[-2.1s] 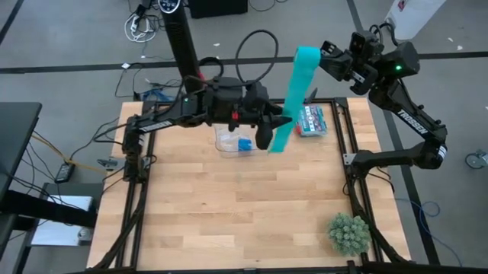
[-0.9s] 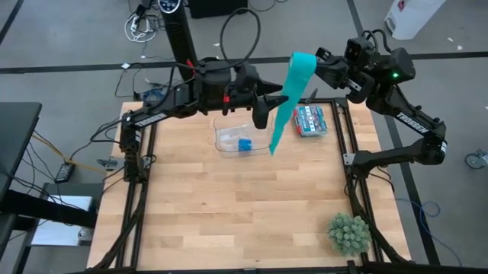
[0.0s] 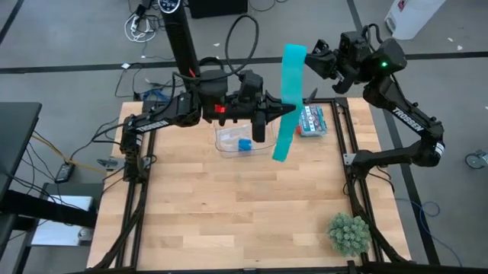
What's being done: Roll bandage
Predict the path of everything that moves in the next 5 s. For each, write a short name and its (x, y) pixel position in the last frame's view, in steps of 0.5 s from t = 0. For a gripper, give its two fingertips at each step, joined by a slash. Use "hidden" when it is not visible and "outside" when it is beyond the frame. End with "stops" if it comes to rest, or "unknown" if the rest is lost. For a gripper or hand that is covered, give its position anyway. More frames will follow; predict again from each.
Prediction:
teal bandage roll: (291, 97) (293, 96) (294, 94) (294, 97) (292, 100) (289, 103) (287, 107) (284, 108) (279, 109) (279, 107) (278, 122)
robot's left gripper: (294, 107)/(294, 107) (296, 110)/(296, 110) (296, 114)/(296, 114) (291, 108)/(291, 108) (291, 114)/(291, 114) (288, 106)/(288, 106) (288, 93)/(288, 93) (287, 83)/(287, 83) (284, 72)/(287, 83) (272, 68)/(277, 81) (257, 53)/(263, 66)
robot's right gripper: (302, 55)/(302, 55) (303, 52)/(303, 52) (309, 55)/(309, 55) (312, 69)/(312, 69) (310, 61)/(310, 61) (310, 74)/(310, 74) (306, 89)/(306, 89) (298, 107)/(298, 107) (295, 109)/(295, 109) (302, 116)/(302, 116) (301, 122)/(301, 122)

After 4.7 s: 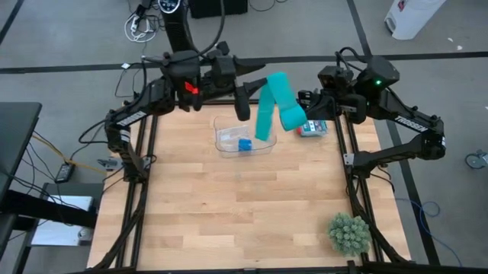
teal bandage roll: (279, 106) (278, 132) (280, 135) (285, 124) (288, 115) (289, 111) (284, 112) (280, 107) (278, 105) (273, 103) (268, 108)
robot's left gripper: (264, 65)/(269, 78) (257, 49)/(263, 62) (266, 86)/(270, 97) (280, 131)/(283, 141) (271, 134)/(275, 144) (276, 137)/(277, 141) (269, 116)/(269, 117) (260, 87)/(260, 87) (265, 72)/(265, 73) (266, 71)/(266, 72) (269, 87)/(269, 87)
robot's right gripper: (302, 116)/(302, 116) (297, 126)/(297, 126) (297, 123)/(297, 123) (299, 109)/(299, 109) (300, 103)/(300, 103) (301, 101)/(301, 101) (302, 102)/(302, 102) (305, 112)/(305, 112) (296, 123)/(296, 123) (286, 117)/(286, 117) (279, 106)/(279, 106)

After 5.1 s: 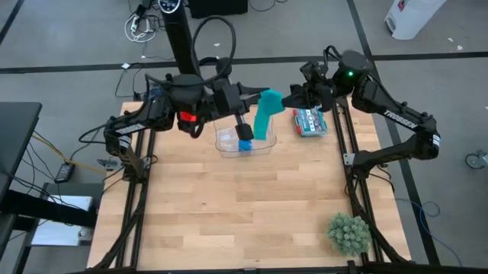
teal bandage roll: (268, 109) (271, 97) (274, 95) (274, 92) (275, 95) (278, 85) (278, 91) (278, 92) (276, 90) (266, 71) (276, 73)
robot's left gripper: (269, 90)/(269, 90) (269, 104)/(269, 105) (279, 115)/(279, 116) (279, 108)/(280, 109) (276, 103)/(281, 118) (254, 96)/(262, 111) (255, 91)/(263, 103) (264, 95)/(264, 96) (253, 76)/(253, 76) (248, 34)/(248, 34) (260, 74)/(260, 74)
robot's right gripper: (279, 103)/(279, 103) (280, 90)/(280, 90) (282, 80)/(282, 80) (285, 81)/(285, 81) (285, 80)/(285, 80) (288, 74)/(288, 74) (290, 81)/(290, 81) (288, 86)/(288, 86) (288, 87)/(288, 87) (280, 99)/(280, 99) (284, 70)/(284, 70)

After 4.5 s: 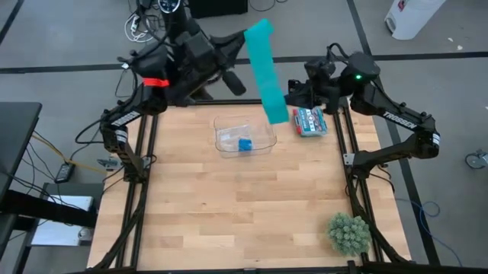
teal bandage roll: (266, 71) (276, 73) (285, 76) (294, 79) (300, 81) (303, 81) (301, 84) (304, 88) (304, 88) (311, 83) (307, 66)
robot's left gripper: (248, 34)/(248, 34) (260, 74)/(260, 74) (273, 109)/(273, 109) (285, 122)/(285, 123) (285, 113)/(285, 113) (286, 125)/(286, 125) (287, 131)/(287, 132) (287, 139)/(287, 140) (283, 136)/(283, 137) (279, 131)/(281, 144) (272, 111)/(277, 122)
robot's right gripper: (280, 99)/(280, 99) (284, 70)/(284, 70) (297, 47)/(297, 47) (307, 41)/(307, 41) (316, 42)/(316, 42) (319, 42)/(319, 42) (314, 42)/(314, 42) (319, 39)/(319, 39) (323, 42)/(323, 42) (324, 42)/(324, 42) (321, 54)/(321, 54)

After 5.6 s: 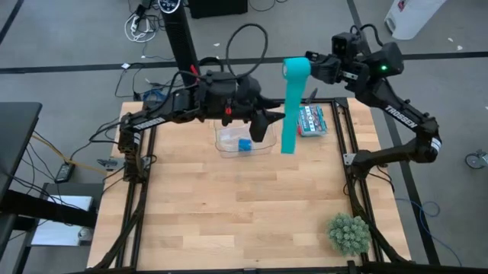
teal bandage roll: (294, 96) (282, 93) (283, 92) (283, 93) (282, 93) (283, 99) (275, 102) (272, 108) (267, 114) (263, 129) (260, 136)
robot's left gripper: (279, 106)/(284, 116) (276, 102)/(280, 110) (277, 108)/(277, 108) (275, 116)/(276, 116) (271, 101)/(271, 102) (275, 84)/(275, 85) (271, 73)/(271, 73) (273, 87)/(273, 87) (273, 96)/(273, 97) (269, 97)/(269, 97) (267, 96)/(267, 97)
robot's right gripper: (305, 68)/(305, 68) (297, 69)/(297, 69) (298, 70)/(298, 70) (300, 62)/(300, 62) (298, 73)/(298, 73) (299, 91)/(299, 91) (286, 112)/(286, 112) (280, 108)/(280, 108) (277, 105)/(277, 105) (279, 102)/(279, 102) (284, 122)/(284, 121)

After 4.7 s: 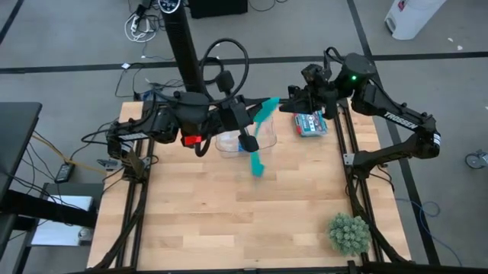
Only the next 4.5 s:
teal bandage roll: (261, 135) (259, 137) (258, 139) (260, 148) (268, 167) (261, 177) (254, 189) stops
robot's left gripper: (269, 99)/(269, 99) (266, 99)/(266, 100) (264, 113)/(264, 114) (264, 133)/(265, 133) (283, 157)/(283, 157) (274, 167)/(274, 168) (250, 181)/(251, 192) (236, 181)/(239, 193) (250, 189)/(252, 199) (240, 187)/(243, 193)
robot's right gripper: (281, 108)/(281, 108) (284, 139)/(283, 138) (279, 161)/(279, 155) (275, 170)/(274, 165) (276, 174)/(277, 169) (290, 176)/(292, 171) (287, 179)/(288, 174) (270, 180)/(270, 174) (267, 173)/(267, 167) (264, 174)/(264, 168)

